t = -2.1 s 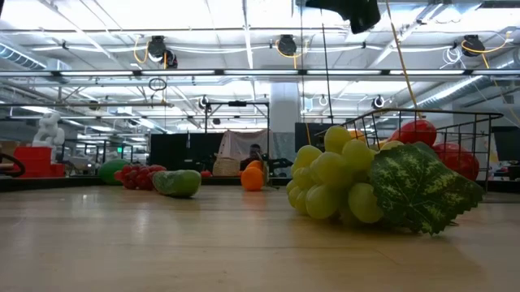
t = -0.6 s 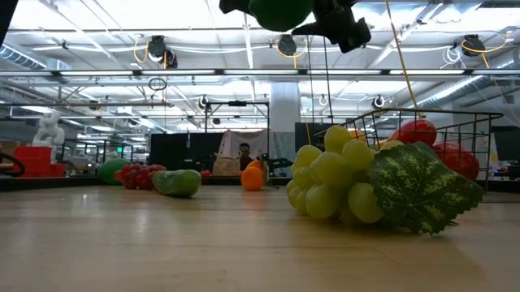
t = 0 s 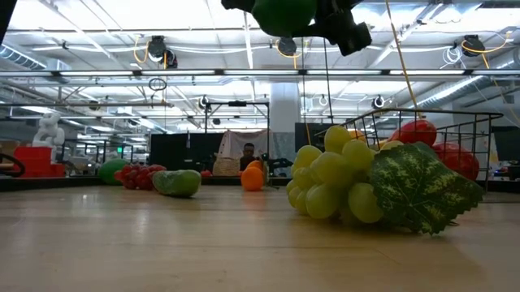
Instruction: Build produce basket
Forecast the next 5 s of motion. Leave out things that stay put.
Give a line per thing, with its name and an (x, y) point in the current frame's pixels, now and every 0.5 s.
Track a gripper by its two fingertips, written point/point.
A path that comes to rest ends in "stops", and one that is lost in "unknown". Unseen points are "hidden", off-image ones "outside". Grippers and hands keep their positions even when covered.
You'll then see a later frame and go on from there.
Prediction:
dark green avocado: (284, 8) (306, 1) (340, 41) (375, 84) (394, 113) (391, 130) (391, 131) hidden hidden hidden hidden
robot's left gripper: (274, 22)/outside (220, 49)/(229, 24) (216, 59)/(235, 42) (229, 59)/(247, 44) (226, 61)/(243, 50) (219, 64)/(236, 53) (194, 72)/(204, 65) (194, 77)/(200, 70) (202, 80)/(208, 74) (186, 93)/(195, 88) (138, 121)/(145, 121)
robot's right gripper: outside/(291, 33) outside/(306, 16) (346, 12)/(364, 44) (366, 73)/(388, 88) (380, 113)/(401, 116) (381, 114)/(404, 116) (369, 108)/(394, 114) (374, 125)/(386, 128) (385, 85)/(396, 90) (387, 59)/(396, 67) (378, 57)/(385, 65)

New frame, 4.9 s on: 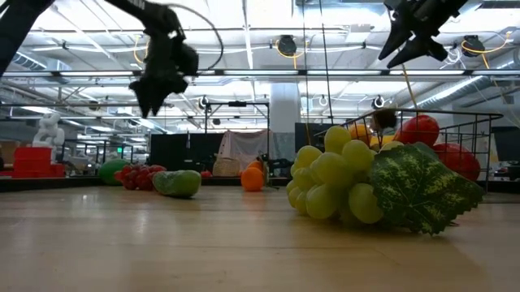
green mango: (116, 172) (116, 172) (116, 172) (110, 172) (104, 171) (102, 170) (118, 153) (175, 105) hidden hidden hidden
robot's left gripper: (146, 116)/(156, 115) (126, 143)/(126, 147) (120, 157)/(119, 165) (123, 162)/(121, 172) (120, 165)/(123, 175) (102, 174)/(109, 184) (113, 160)/(120, 168) (186, 98)/(206, 90) (238, 6)/outside outside outside
robot's right gripper: (380, 59)/(387, 67) (363, 41)/(369, 50) (353, 28)/(358, 38) (347, 19)/(351, 31) (342, 9)/(345, 23) (340, 8)/(344, 22) (338, 15)/(343, 28) (327, 33)/(332, 44) outside outside outside

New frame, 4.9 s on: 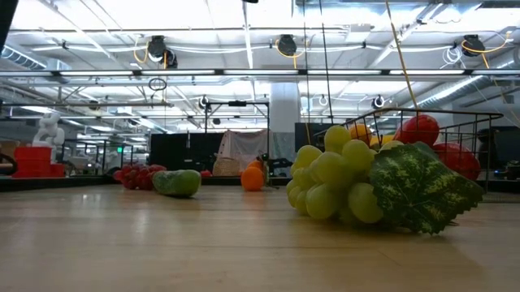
robot's left gripper: outside outside outside outside outside (199, 13)/outside (154, 38)/(165, 21) (149, 51)/(157, 35) (149, 46)/(156, 28) (154, 45)/(162, 28) (165, 44)/(175, 29)

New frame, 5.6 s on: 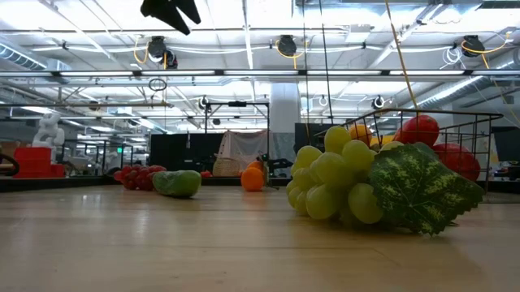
green mango: hidden hidden hidden hidden hidden (402, 30) (447, 71) (463, 93) (467, 117) (467, 122) (467, 122)
robot's left gripper: (189, 35)/(199, 24) (189, 36)/(200, 26) (188, 36)/(199, 27) (175, 42)/(185, 32) (169, 41)/(180, 30) (166, 37)/(178, 21) (167, 37)/(180, 22) (179, 42)/(195, 28) (194, 49)/(214, 30) (201, 56)/(222, 39) (201, 54)/(223, 36)
robot's right gripper: outside outside outside outside outside (382, 25)/(411, 39) (431, 69)/(455, 75) (455, 95)/(474, 98) (448, 103)/(466, 106) (384, 79)/(403, 101) (289, 75)/(300, 93)

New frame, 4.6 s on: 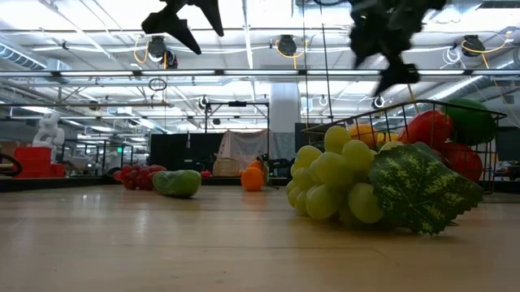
green mango: (467, 122) (467, 122) (466, 122) (475, 120) (479, 119) stops
black wire basket: (407, 150) (407, 150) (408, 150) (428, 153) (435, 154) stops
round dark red fruit: (457, 163) (457, 163) (457, 163) (463, 164) (469, 165) stops
robot's left gripper: (201, 55)/(222, 38) (201, 54)/(223, 36) (197, 41)/(221, 19) (195, 36)/(220, 12) (196, 38)/(221, 16) (194, 50)/(217, 33) (174, 59)/(195, 46) (206, 47)/(221, 33) (167, 95)/(199, 83) (124, 137)/(178, 128) (133, 176)/(179, 161)
robot's right gripper: (355, 69)/(374, 95) (290, 87)/(298, 100) (310, 138)/(312, 139) (329, 142)/(330, 142) (334, 135)/(335, 135) (311, 64)/(312, 66) (304, 7)/(305, 10) outside outside stops

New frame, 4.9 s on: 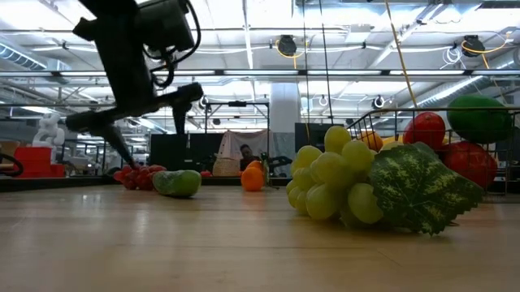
green cucumber: (176, 183) (180, 180) (184, 182) (187, 183) (185, 183) (183, 182) (179, 181) (230, 50) hidden hidden hidden
robot's left gripper: (139, 170)/(185, 155) (131, 189)/(176, 173) (155, 183)/(194, 162) (175, 205)/(212, 183) (187, 200)/(207, 188) (186, 202)/(215, 187) (193, 197)/(209, 188) (246, 63)/(251, 43) outside outside outside

